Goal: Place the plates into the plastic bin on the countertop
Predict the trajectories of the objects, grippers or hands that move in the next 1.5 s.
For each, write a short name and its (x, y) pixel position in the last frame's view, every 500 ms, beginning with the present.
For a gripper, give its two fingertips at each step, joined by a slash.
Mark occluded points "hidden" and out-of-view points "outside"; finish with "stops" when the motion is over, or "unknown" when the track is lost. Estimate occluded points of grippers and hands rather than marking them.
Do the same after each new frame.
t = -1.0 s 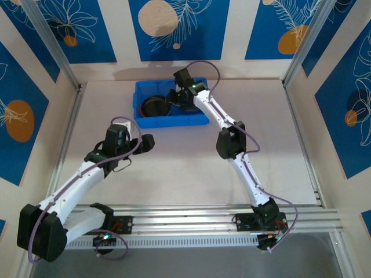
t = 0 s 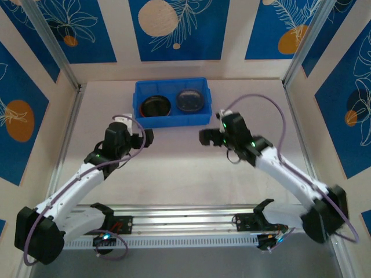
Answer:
robot's left gripper: (128, 131)/(149, 131) (101, 135)/(123, 134) (103, 137)/(124, 136) (105, 134)/(125, 133)
robot's right gripper: (203, 133)/(224, 130) (224, 141)/(246, 139) (238, 134)/(259, 135) (239, 129)/(258, 130)

